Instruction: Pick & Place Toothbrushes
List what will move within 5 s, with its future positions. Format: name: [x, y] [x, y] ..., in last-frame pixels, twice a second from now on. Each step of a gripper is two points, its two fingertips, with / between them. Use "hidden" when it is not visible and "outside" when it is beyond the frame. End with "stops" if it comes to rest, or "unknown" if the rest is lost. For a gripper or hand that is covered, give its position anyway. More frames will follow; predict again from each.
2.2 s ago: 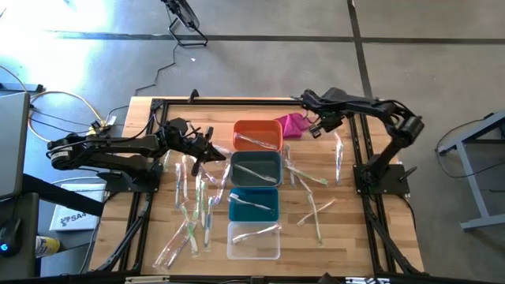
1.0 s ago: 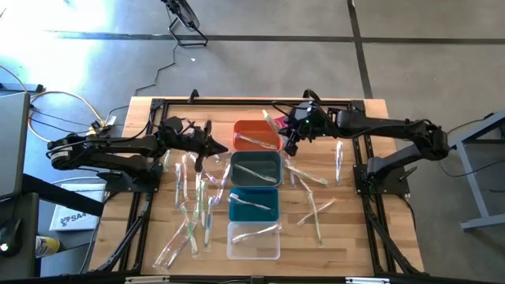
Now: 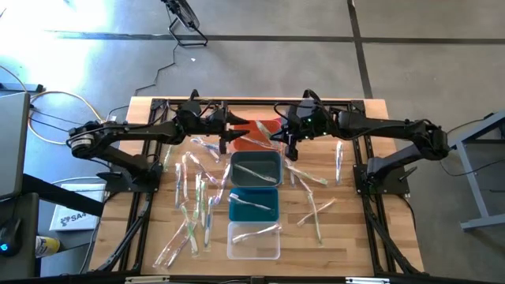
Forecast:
green wrapped toothbrush: [268, 136] [268, 136] [268, 136] [268, 136] [266, 138] [265, 139] [265, 140] [264, 142] [264, 144] [258, 155] [253, 159]
robot's left gripper: [250, 123]/[250, 131] [259, 130]/[258, 139] [264, 127]/[263, 136] [268, 127]/[267, 136] [267, 130]/[267, 133] [267, 132]/[267, 132] [267, 132]/[267, 133] [267, 134]/[267, 134] [266, 138]/[266, 138] [263, 148]/[262, 149] [260, 154]/[259, 155]
robot's right gripper: [272, 137]/[272, 137] [271, 137]/[271, 137] [271, 137]/[271, 137] [271, 137]/[271, 137] [267, 139]/[268, 138] [267, 139]/[267, 138] [267, 139]/[267, 137] [272, 136]/[272, 134] [295, 130]/[297, 126] [308, 135]/[310, 133] [307, 135]/[309, 132]

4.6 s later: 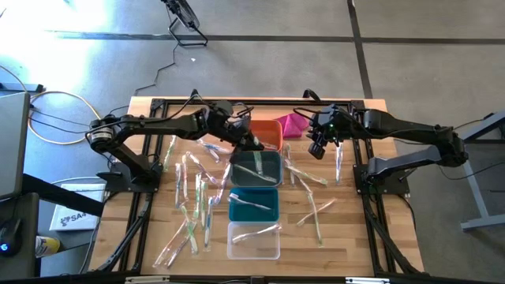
green wrapped toothbrush: [257, 156] [252, 159] [251, 161] [249, 162] [249, 164] [255, 168] [258, 170] stops
robot's left gripper: [264, 149]/[264, 149] [259, 154]/[259, 155] [254, 155]/[254, 156] [253, 161]/[253, 162] [255, 164]/[254, 164] [259, 157]/[258, 164] [263, 155]/[261, 163] [261, 153]/[260, 158] [258, 152]/[258, 152] [246, 151]/[246, 151] [228, 153]/[228, 153]
robot's right gripper: [308, 135]/[309, 132] [307, 135]/[308, 132] [303, 135]/[304, 132] [301, 140]/[302, 137] [301, 140]/[303, 137] [301, 140]/[303, 137] [301, 140]/[303, 137] [301, 140]/[303, 137] [302, 140]/[303, 137] [304, 142]/[305, 139] [297, 138]/[299, 136]

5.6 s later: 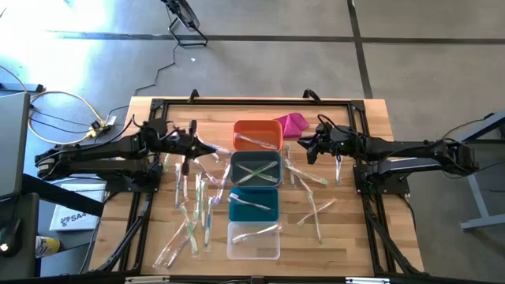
robot's left gripper: [216, 151]/[216, 151] [213, 138]/[213, 138] [215, 143]/[215, 143] [220, 143]/[220, 143] stops
robot's right gripper: [298, 141]/[299, 139] [297, 138]/[298, 136] [298, 133]/[300, 131] [313, 127]/[313, 127] [323, 141]/[323, 141] [331, 151]/[331, 151] [333, 148]/[338, 147] [337, 146]/[343, 145] stops

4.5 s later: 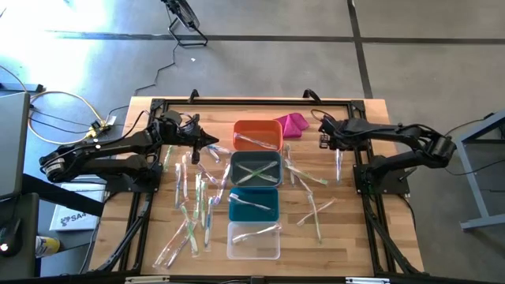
blue wrapped toothbrush: [339, 163] [339, 164] [340, 165] [331, 156] [310, 136] [293, 125] [281, 124] [274, 126] [270, 131] [267, 136] [260, 138]
robot's right gripper: [337, 146]/[343, 147] [338, 149]/[342, 149] [339, 149]/[339, 149] [329, 144]/[329, 144] [305, 120]/[305, 119] [284, 107]/[284, 106] [267, 108]/[268, 107] [258, 116]/[258, 115] [255, 122]/[255, 122] [254, 126]/[254, 126] [253, 128]/[255, 124]

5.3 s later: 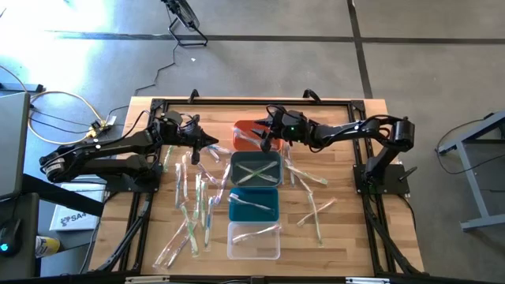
robot's right gripper: [252, 128]/[256, 122] [262, 123]/[264, 117] [278, 136]/[280, 131] [286, 152]/[288, 148] [286, 152]/[288, 148] [286, 151]/[288, 149] [287, 150]/[287, 150] [287, 150]/[287, 150] [286, 143]/[286, 143] [284, 134]/[284, 134] [289, 142]/[289, 142]

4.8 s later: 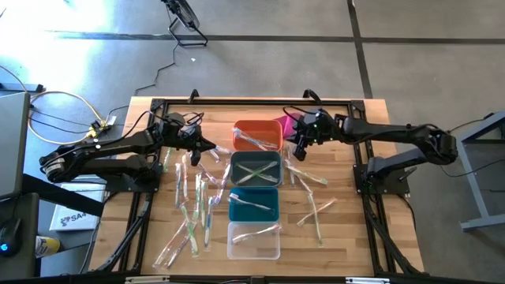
robot's right gripper: [287, 139]/[287, 139] [289, 142]/[289, 142] [286, 153]/[286, 153] stops

